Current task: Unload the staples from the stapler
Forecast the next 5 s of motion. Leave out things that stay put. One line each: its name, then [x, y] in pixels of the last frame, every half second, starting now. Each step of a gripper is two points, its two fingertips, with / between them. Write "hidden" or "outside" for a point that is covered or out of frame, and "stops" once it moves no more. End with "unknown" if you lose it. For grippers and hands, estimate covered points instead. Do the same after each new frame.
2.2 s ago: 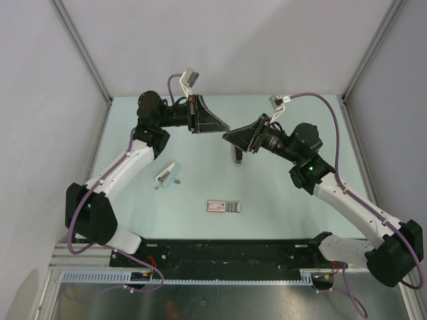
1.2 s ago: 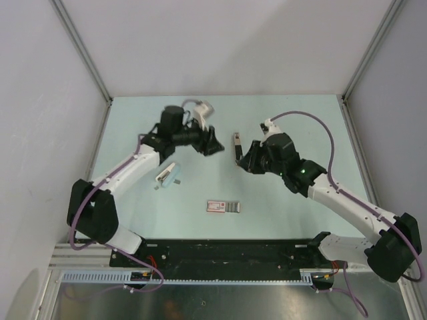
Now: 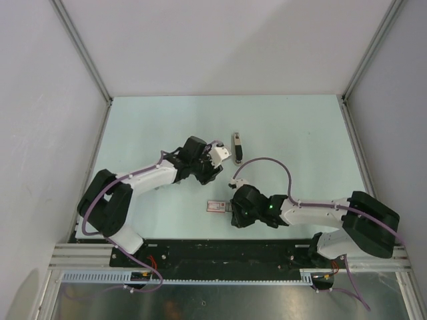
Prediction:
robot's left gripper: [210, 170]/[215, 179] [207, 170]/[212, 178] [205, 170]/[210, 178] [204, 169]/[209, 177] stops
robot's right gripper: [233, 222]/[235, 222] [235, 214]/[237, 213] [236, 213]/[239, 212] [231, 208]/[233, 207] [231, 208]/[234, 207] [229, 207]/[232, 206] [228, 207]/[230, 206] [226, 208]/[231, 207] [227, 204]/[230, 203] [230, 211]/[230, 211] [229, 215]/[229, 215]

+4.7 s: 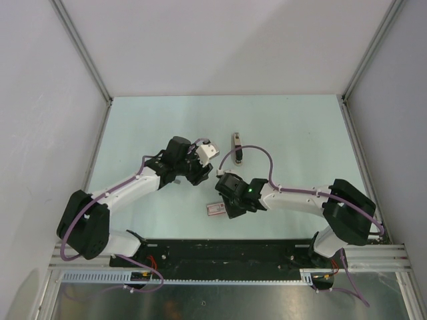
robot's left gripper: [202, 167]/[208, 177] [201, 167]/[208, 177] [201, 167]/[207, 177] [201, 167]/[207, 177] [201, 167]/[207, 176] [200, 167]/[206, 176] [190, 162]/[200, 178] [178, 166]/[185, 184] [177, 164]/[180, 184] [174, 169]/[175, 189] [178, 165]/[178, 184]
robot's right gripper: [230, 215]/[230, 215] [229, 212]/[229, 212] [228, 210]/[228, 210] [232, 214]/[232, 214] [230, 212]/[230, 212] [229, 209]/[229, 209] [228, 198]/[232, 197] [234, 187]/[238, 186] stops

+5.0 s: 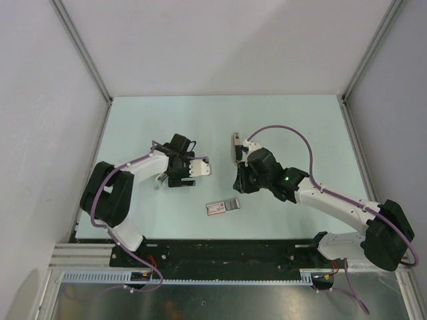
robot's left gripper: [178, 166]/[178, 184] [178, 167]/[178, 177] [184, 174]/[184, 180] [187, 175]/[187, 183] [186, 170]/[187, 178] [183, 164]/[184, 172] [185, 167]/[186, 175] [194, 172]/[194, 180] [197, 172]/[198, 185] [198, 165]/[200, 178] [198, 161]/[201, 174]
robot's right gripper: [234, 187]/[238, 186] [236, 187]/[238, 186] [237, 186]/[238, 186] [238, 185]/[239, 185] [239, 185]/[241, 185] [240, 185]/[241, 185] [241, 186]/[242, 185] [242, 186]/[243, 186] stops

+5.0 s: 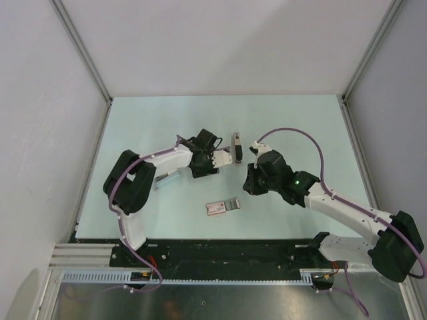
small metal staple strip: hidden hidden hidden hidden hidden hidden [238, 129] [239, 136] [240, 139] stops
robot's left gripper: [198, 161]/[200, 174] [200, 161]/[203, 178] [197, 166]/[199, 183] [196, 167]/[198, 179] [196, 174]/[197, 175] [200, 174]/[200, 176] [234, 130]/[235, 131] [241, 136]/[241, 136] stops
robot's right gripper: [244, 187]/[245, 187] [245, 186]/[246, 186] [246, 184]/[247, 184] [247, 184]/[248, 184] [247, 184]/[248, 184] [246, 184]/[248, 183] [239, 169]/[243, 168] [239, 148]/[244, 146] [238, 145]/[242, 143] [237, 142]/[240, 140] [238, 140]/[238, 140]

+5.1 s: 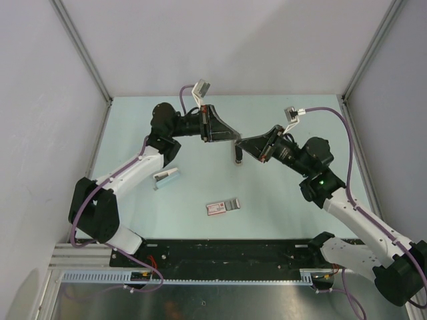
small metal staple strip: [240, 140] [237, 167] [235, 185] hidden hidden hidden hidden hidden hidden hidden [232, 204]
robot's left gripper: [241, 136]/[241, 136] [227, 124]/[229, 127] [203, 152]/[211, 159] [198, 161]/[205, 167] [199, 161]/[206, 168] [200, 161]/[206, 168] [199, 161]/[206, 168] [199, 161]/[206, 169] [200, 162]/[207, 169] [201, 162]/[208, 170] [201, 169]/[207, 178]
robot's right gripper: [238, 140]/[238, 140] [241, 156]/[242, 156] [234, 202]/[235, 201] [232, 209]/[233, 209] [233, 207]/[234, 207] [232, 207]/[233, 207] [232, 207]/[232, 207] [232, 208]/[232, 208] [231, 208]/[234, 207] [228, 207]/[233, 205] [237, 184]/[238, 184]

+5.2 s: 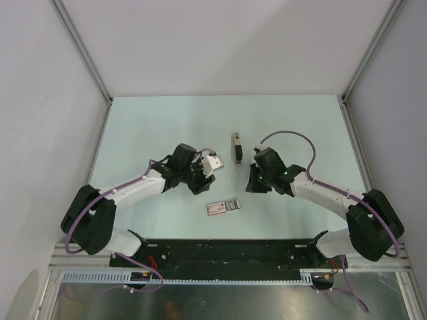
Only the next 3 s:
robot's left gripper: [205, 179]/[209, 188] [204, 191]/[206, 201] [206, 192]/[208, 201] [203, 194]/[204, 205] [206, 197]/[207, 207] stops
robot's right gripper: [246, 190]/[248, 190] [242, 205]/[244, 205] [239, 204]/[241, 204] [237, 204]/[239, 204] [233, 205]/[234, 205] [226, 208]/[227, 209] [229, 207]/[233, 208]

